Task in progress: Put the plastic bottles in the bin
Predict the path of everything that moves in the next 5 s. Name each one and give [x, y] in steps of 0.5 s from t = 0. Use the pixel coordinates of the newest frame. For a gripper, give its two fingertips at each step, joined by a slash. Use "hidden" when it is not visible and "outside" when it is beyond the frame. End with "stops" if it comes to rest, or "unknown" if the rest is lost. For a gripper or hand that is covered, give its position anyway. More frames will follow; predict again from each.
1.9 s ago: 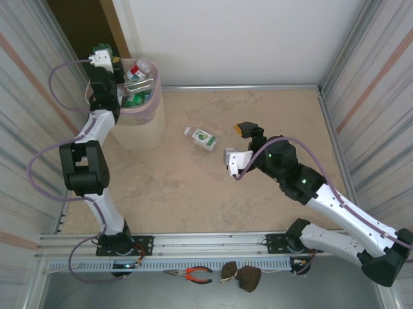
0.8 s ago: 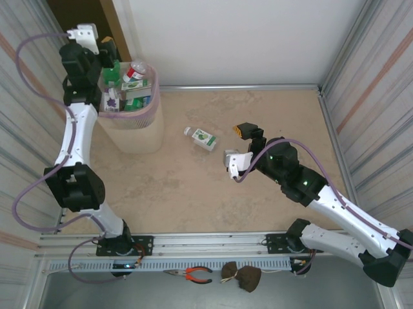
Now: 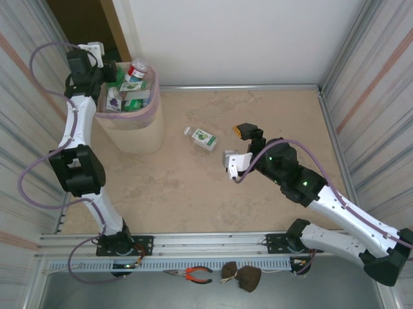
clear bottle with white cap and green-white label: [201, 138] [201, 138] [201, 138] [201, 138] [201, 138] [201, 138] [201, 138] [201, 138] [204, 138] [203, 118] [208, 94]
robot's left gripper: [108, 65]/[113, 65] [108, 67]/[116, 67] [127, 49]/[136, 49] [137, 62]/[143, 63] [133, 61]/[140, 62] [131, 63]/[141, 65] [144, 92]/[154, 94] [149, 97]/[159, 99] [147, 98]/[158, 101] [146, 94]/[157, 97] [178, 95]/[191, 100]
robot's right gripper: [231, 154]/[234, 129] [227, 149]/[235, 123] [228, 148]/[238, 122] [228, 149]/[238, 123] [230, 132]/[246, 110] [218, 136]/[230, 120] [207, 143]/[218, 129] [204, 148]/[213, 136] [209, 149]/[216, 139] [210, 132]/[218, 119] [209, 110]/[221, 96]

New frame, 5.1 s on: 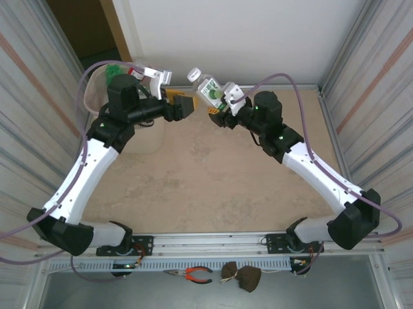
clear bottle with white cap and green-white label: [209, 89] [211, 87] [212, 85] [193, 78] [131, 77] [106, 91] [108, 95] [112, 97] [114, 98] [123, 94] [125, 93]
robot's left gripper: [185, 95]/[197, 101] [205, 91]/[215, 97] [209, 89]/[215, 92] [190, 81]/[197, 83] [122, 81]/[128, 78] [99, 97]/[103, 91] [105, 98]/[109, 89] [100, 101]/[107, 88] [125, 79]/[129, 75] [116, 92]/[120, 88] [112, 93]/[118, 88]
robot's right gripper: [210, 107]/[223, 93] [211, 104]/[224, 90] [212, 105]/[225, 92] [213, 108]/[233, 87] [218, 112]/[239, 92] [218, 112]/[239, 92] [219, 113]/[240, 92] [219, 112]/[241, 92] [220, 112]/[241, 92] [220, 113]/[241, 93] [237, 110]/[262, 94]

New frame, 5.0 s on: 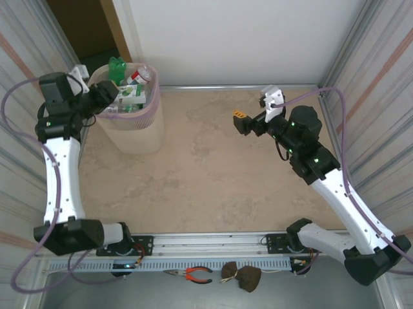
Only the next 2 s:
robot's left gripper: [112, 92]/[117, 88] [125, 136]/[137, 131] [127, 155]/[149, 153] [131, 151]/[153, 155] [133, 146]/[153, 149]
robot's right gripper: [237, 110]/[261, 94] [263, 132]/[288, 126] [283, 148]/[305, 152] [282, 145]/[304, 150] [276, 142]/[297, 145]

